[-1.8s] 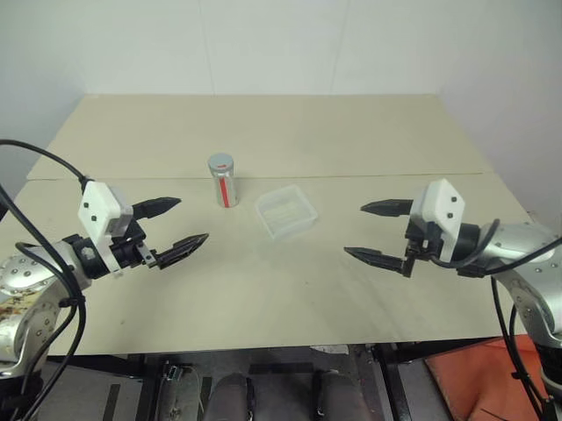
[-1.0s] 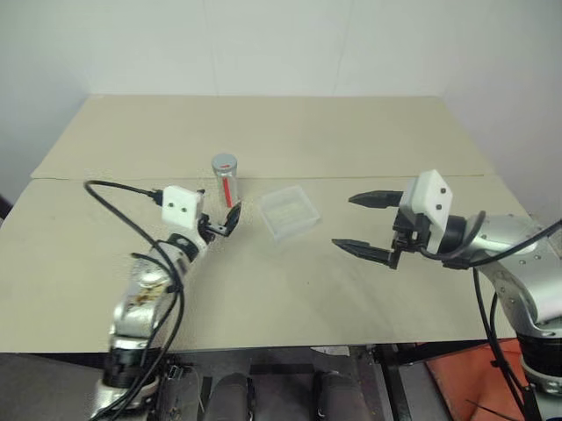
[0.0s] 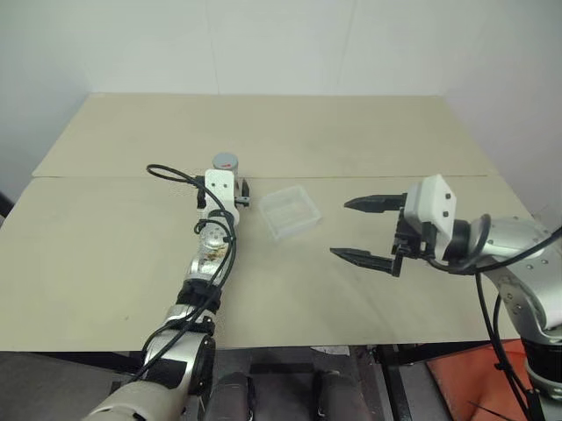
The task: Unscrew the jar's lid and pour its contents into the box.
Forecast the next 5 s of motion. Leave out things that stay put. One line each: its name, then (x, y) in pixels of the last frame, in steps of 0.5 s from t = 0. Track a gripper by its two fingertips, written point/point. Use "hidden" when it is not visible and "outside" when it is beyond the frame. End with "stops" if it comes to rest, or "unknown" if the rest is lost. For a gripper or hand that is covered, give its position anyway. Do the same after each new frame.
silver jar with red stripe: (227, 183) (227, 183) (227, 183) (223, 204) (235, 220) (246, 222) stops
gray lid with red mark: (224, 162) (224, 162) (225, 161) (218, 180) (230, 196) (242, 199) stops
left gripper: (204, 175)/(244, 178) (205, 168)/(246, 170) (211, 166)/(242, 168) (223, 183)/(242, 196) (243, 198)/(253, 222) (253, 202)/(262, 228) stops
right gripper: (343, 205)/(329, 249) (350, 203)/(335, 249) (334, 203)/(320, 253) (300, 179)/(285, 227) (259, 170)/(239, 213) (241, 175)/(220, 215) (236, 181)/(221, 214) (234, 181)/(218, 218) (232, 178)/(213, 222) (231, 178)/(211, 222) (228, 180)/(212, 218)

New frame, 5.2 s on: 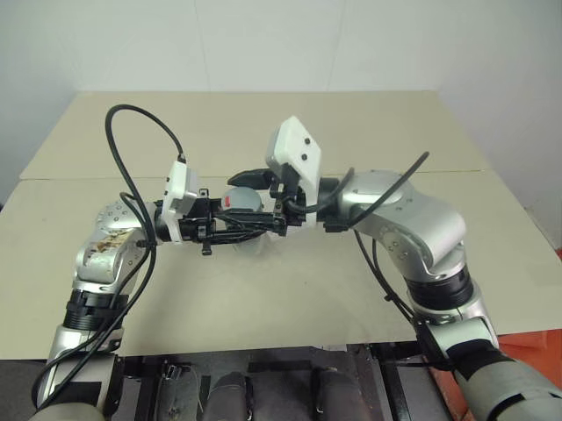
silver jar with red stripe: (245, 225) (242, 235) (239, 250) (235, 245) (237, 229) (233, 227) (226, 230) (236, 224) (239, 224) (233, 225) (227, 225)
gray lid with red mark: (241, 203) (238, 212) (234, 226) (230, 220) (231, 205) (228, 203) (220, 206) (231, 200) (234, 200) (228, 202) (221, 201)
left gripper: (253, 205)/(263, 232) (256, 215)/(259, 244) (262, 229)/(255, 261) (256, 223)/(252, 253) (247, 207)/(254, 234) (244, 206)/(252, 231) (243, 209)/(247, 234) (244, 202)/(254, 228) (247, 203)/(256, 229) (243, 205)/(250, 231) (242, 205)/(247, 229)
right gripper: (227, 182)/(213, 215) (223, 193)/(220, 232) (219, 208)/(232, 259) (224, 197)/(228, 246) (223, 177)/(205, 217) (248, 169)/(225, 205) (291, 162)/(267, 195) (243, 167)/(221, 210) (225, 170)/(202, 208) (233, 176)/(210, 214) (262, 175)/(238, 210)

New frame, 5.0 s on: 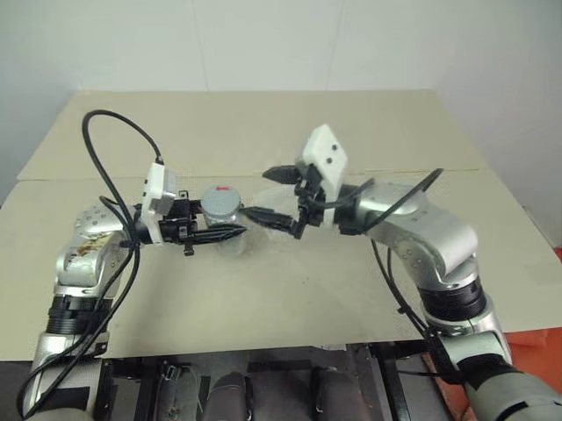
silver jar with red stripe: (227, 225) (229, 225) (232, 224) (231, 224) (229, 224) (228, 225) (234, 225) (239, 229) (239, 231) (238, 232) (239, 237)
gray lid with red mark: (221, 201) (224, 201) (227, 200) (226, 200) (225, 200) (223, 202) (229, 201) (234, 206) (235, 208) (234, 209) (234, 213)
left gripper: (242, 205)/(247, 229) (245, 206)/(249, 231) (246, 205)/(250, 231) (247, 205)/(249, 231) (247, 205)/(249, 231) (246, 206)/(249, 230) (252, 205)/(254, 231) (257, 209)/(259, 235) (257, 212)/(259, 237) (256, 212)/(257, 238) (255, 216)/(259, 242)
right gripper: (262, 175)/(238, 210) (252, 169)/(228, 204) (228, 170)/(204, 208) (233, 174)/(209, 212) (237, 177)/(214, 216) (269, 172)/(244, 207) (259, 184)/(239, 226) (237, 185)/(216, 226) (231, 186)/(209, 226) (227, 190)/(210, 222) (224, 196)/(211, 226)

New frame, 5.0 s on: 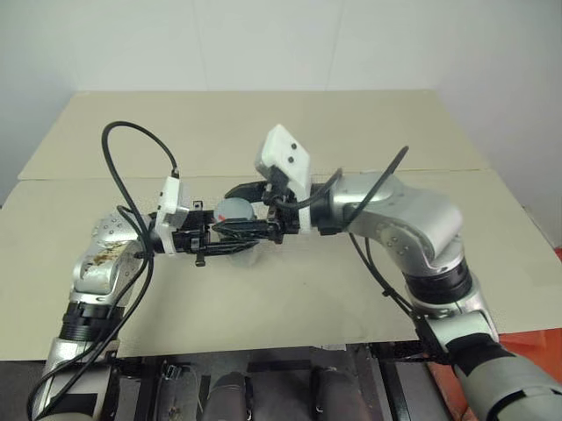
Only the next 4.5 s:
silver jar with red stripe: (239, 237) (233, 236) (226, 214) (223, 210) (241, 134) (256, 136) (264, 146) (243, 168) (221, 190) (213, 198)
gray lid with red mark: (234, 213) (300, 178) (348, 229) (349, 241) (357, 244) stops
left gripper: (255, 216)/(259, 242) (252, 218)/(255, 243) (243, 194)/(250, 219) (240, 191)/(247, 216) (249, 139)/(260, 117) (267, 144)/(279, 130) (276, 152)/(288, 145) (243, 164)/(262, 162) (210, 176)/(235, 180) (197, 190)/(234, 203)
right gripper: (224, 196)/(211, 226) (294, 162)/(278, 185) (346, 218)/(329, 229) (350, 212)/(328, 239) (328, 187)/(312, 218) (327, 189)/(311, 221) (326, 190)/(310, 223) (326, 192)/(310, 225) (326, 194)/(309, 228) (324, 195)/(308, 229)

